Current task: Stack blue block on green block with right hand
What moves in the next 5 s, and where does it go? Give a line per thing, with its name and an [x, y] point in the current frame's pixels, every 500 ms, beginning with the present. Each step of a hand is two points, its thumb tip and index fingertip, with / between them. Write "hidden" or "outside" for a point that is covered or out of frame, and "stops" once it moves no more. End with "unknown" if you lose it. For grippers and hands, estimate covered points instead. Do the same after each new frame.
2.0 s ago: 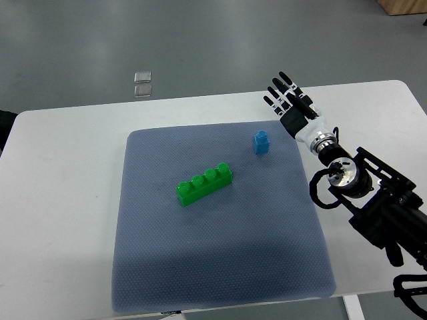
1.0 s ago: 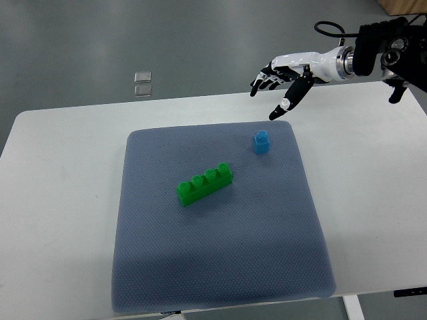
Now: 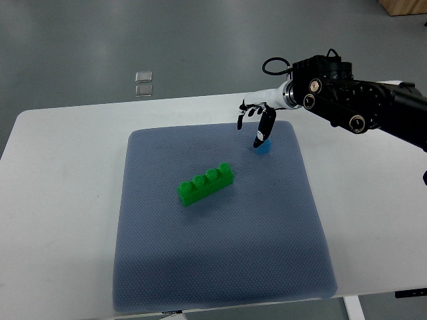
blue block: [261, 143] [261, 143] [261, 143] [261, 143] [261, 143] [261, 143] [260, 145] [248, 138] [229, 111] [178, 140] [185, 155]
right robot hand: [255, 147]/[239, 129] [259, 149]/[245, 132] [262, 151]/[250, 135] [262, 150]/[250, 136] [262, 149]/[250, 137] [261, 149]/[250, 138] [258, 148]/[250, 140] [247, 141]/[239, 134] [230, 115]/[218, 108] [180, 144]/[164, 138] [187, 159]/[172, 154]

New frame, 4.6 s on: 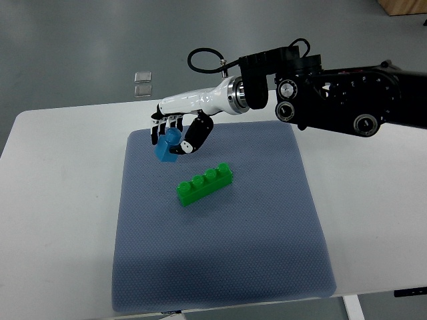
blue block: [168, 145] [189, 157] [201, 160] [210, 163] [210, 166] stops
right robot hand: [171, 150]/[154, 143] [191, 161]/[177, 156] [203, 164]/[189, 159] [211, 167]/[198, 162] [211, 171]/[197, 165] [211, 175]/[197, 169] [209, 177]/[196, 170] [208, 180]/[195, 171] [208, 183]/[195, 173] [209, 185]/[194, 171] [209, 184]/[189, 161]

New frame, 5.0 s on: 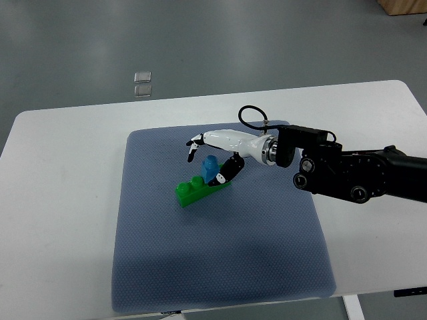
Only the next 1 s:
right robot hand: [209, 185]/[189, 161] [204, 163]/[184, 138] [208, 82]/[207, 53]

